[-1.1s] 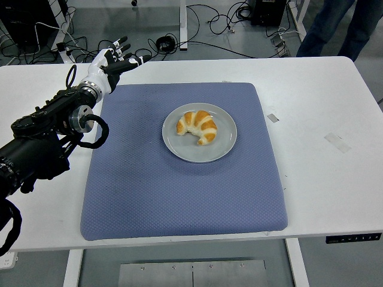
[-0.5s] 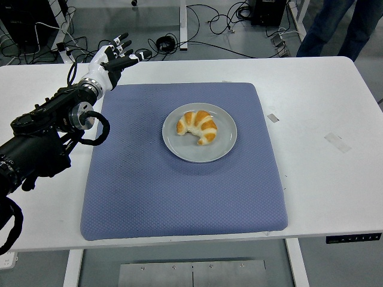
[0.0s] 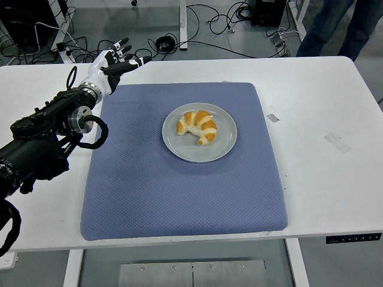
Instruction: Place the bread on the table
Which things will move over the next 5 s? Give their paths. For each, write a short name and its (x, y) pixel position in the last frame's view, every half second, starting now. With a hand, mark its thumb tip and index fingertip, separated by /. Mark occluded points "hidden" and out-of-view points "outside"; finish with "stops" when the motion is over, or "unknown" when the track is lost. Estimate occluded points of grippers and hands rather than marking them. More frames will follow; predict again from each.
croissant: (197, 126) (197, 126) (197, 126) (197, 126) (197, 126) (197, 126) (197, 126) (197, 126) (196, 129) (186, 122) (167, 103)
black and white robot hand: (150, 58)/(127, 39) (151, 54)/(128, 35) (162, 61)/(139, 39) (164, 75)/(150, 41) (165, 85)/(163, 41) (173, 101)/(183, 57) (183, 123)/(205, 83) (187, 141)/(212, 104) (191, 140)/(211, 115) (185, 126)/(199, 110) (166, 107)/(177, 90)

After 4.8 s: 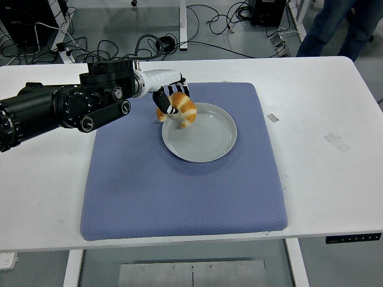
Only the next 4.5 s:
croissant: (177, 108) (150, 96) (142, 99) (136, 106) (137, 102) stops
black and white robot hand: (177, 112)/(189, 96) (149, 99)/(158, 83) (141, 102)/(149, 85) (135, 111)/(142, 90) (135, 106)/(140, 69) (136, 78)/(134, 36) (133, 56)/(120, 16) (124, 46)/(99, 22) (119, 39)/(96, 27) (118, 34)/(96, 26)

